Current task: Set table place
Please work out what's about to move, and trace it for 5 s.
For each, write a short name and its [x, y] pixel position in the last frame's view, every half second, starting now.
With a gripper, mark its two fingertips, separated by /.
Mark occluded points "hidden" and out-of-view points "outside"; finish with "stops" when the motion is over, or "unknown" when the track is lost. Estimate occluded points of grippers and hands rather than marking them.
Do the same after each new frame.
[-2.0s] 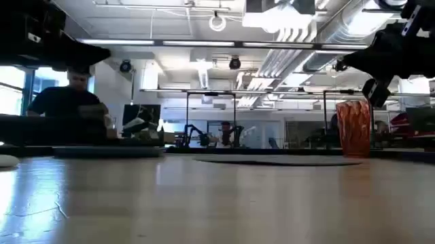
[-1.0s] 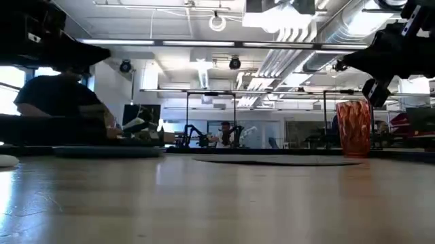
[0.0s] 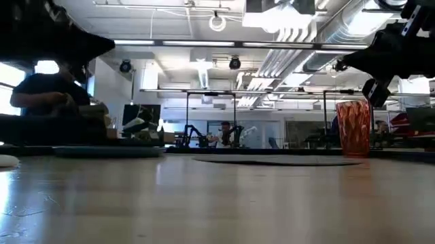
white plastic utensil: hidden hidden hidden hidden hidden hidden [27, 114] [334, 143] [420, 155] hidden hidden
left gripper: [114, 46]/[114, 43] [78, 59]/[81, 56] [42, 72]/[48, 69] [14, 83]/[22, 80] outside outside [71, 96]/[80, 95] [319, 132]/[318, 125] [423, 129]/[422, 123] [434, 98]/[434, 88] [280, 85]/[287, 83]

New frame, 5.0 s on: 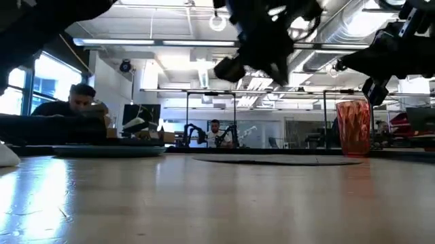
white cloth napkin: [6, 155] [6, 155] [6, 155] [7, 159] [7, 160] [11, 156] [64, 115] [215, 24] [149, 77] [180, 81] [206, 105]
left gripper: [280, 85]/[287, 83] [203, 37]/[205, 36] outside [95, 125]/[102, 122] [38, 123]/[43, 119] [1, 126]/[7, 118] [7, 126]/[15, 125] outside outside outside outside
right gripper: [339, 59]/[340, 62] [337, 60]/[338, 63] [336, 60]/[337, 64] [336, 61]/[337, 65] [336, 62]/[337, 65] [336, 62]/[336, 66] [336, 62]/[336, 65] [336, 58]/[337, 61] [337, 41]/[337, 44] [329, 29]/[330, 33] [310, 36]/[311, 43]

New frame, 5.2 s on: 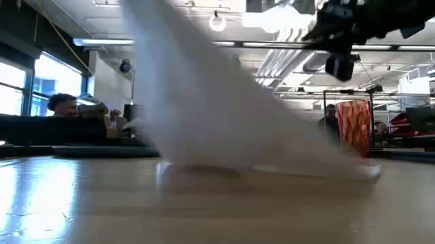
white cloth napkin: [216, 115] [136, 159] [129, 163] [148, 152] [262, 127] [269, 132] [248, 142] [231, 149] [229, 149] [228, 149] [228, 135]
left gripper: outside outside outside outside outside outside [92, 62]/[97, 59] [92, 62]/[97, 59] [95, 60]/[101, 57] [99, 58]/[105, 55] [111, 46]/[117, 44]
right gripper: [302, 39]/[303, 47] [243, 96]/[247, 100] [202, 141]/[209, 141] [235, 149]/[241, 150] [303, 102]/[308, 104] [338, 98]/[344, 100] [361, 113]/[377, 107] [377, 138]/[419, 112] [365, 149]/[385, 122] [353, 161]/[351, 133] [342, 116]/[335, 110]

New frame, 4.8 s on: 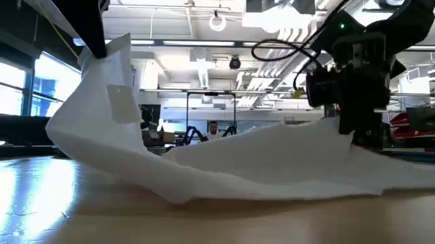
white cloth napkin: [224, 149] [235, 103] [264, 125] [282, 142] [300, 138] [294, 132] [265, 147] [254, 155] [267, 136] [288, 89] [250, 81]
left gripper: [99, 58]/[105, 55] [139, 20]/[144, 18] [115, 65]/[121, 64] [125, 104]/[129, 102] [137, 150]/[142, 148] [114, 115]/[120, 113] [78, 92]/[85, 90] [66, 92]/[73, 89] [83, 65]/[89, 64] [132, 1]/[138, 0] outside
right gripper: [355, 142]/[345, 134] [314, 59]/[313, 59] [355, 80]/[360, 83] [388, 107]/[394, 110] [403, 95]/[410, 97] [415, 82]/[421, 84] outside outside outside [432, 20]/[434, 23] outside

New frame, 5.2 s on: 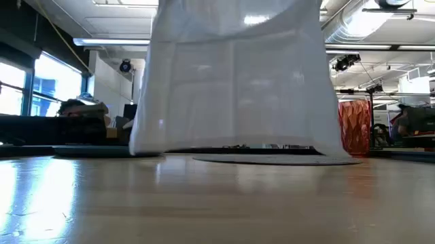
white cloth napkin: [238, 78] [247, 76] [251, 96] [219, 102] [228, 89] [245, 117] [248, 136] [247, 152] [245, 163] stops
left gripper: outside outside [137, 18]/[142, 16] outside outside [125, 68]/[130, 66] [127, 88]/[132, 86] [118, 108]/[124, 105] [63, 129]/[81, 122] [20, 157]/[49, 145] [50, 169]/[76, 156]
right gripper: outside outside [378, 24]/[383, 26] outside outside [360, 77]/[365, 78] [349, 94]/[355, 96] [342, 107]/[348, 110] [336, 96]/[345, 101] [327, 81]/[336, 88] [326, 81]/[335, 88]

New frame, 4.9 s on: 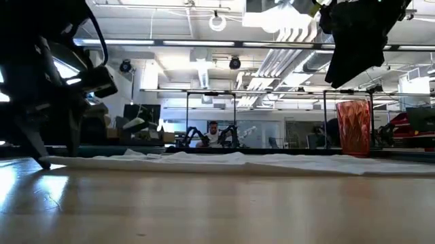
white cloth napkin: [245, 163] [246, 163] [252, 161] [258, 152] [265, 138] [282, 116] [299, 95] [285, 113] [235, 135] [173, 161] [170, 166]
left gripper: [48, 169]/[73, 156] [59, 170]/[84, 157] [90, 140]/[101, 134] [150, 106]/[155, 104] [213, 77]/[218, 75] outside outside [200, 1]/[205, 0] [125, 34]/[130, 30] [0, 88]/[4, 81] [7, 99]/[15, 96]
right gripper: [326, 81]/[335, 88] [325, 81]/[334, 87] [325, 80]/[334, 87] [330, 76]/[337, 84] [337, 67]/[343, 76] [340, 54]/[348, 62] [343, 41]/[353, 47] [353, 90]/[371, 97] [319, 132]/[344, 134] [261, 160]/[295, 155] [219, 136]/[241, 130]

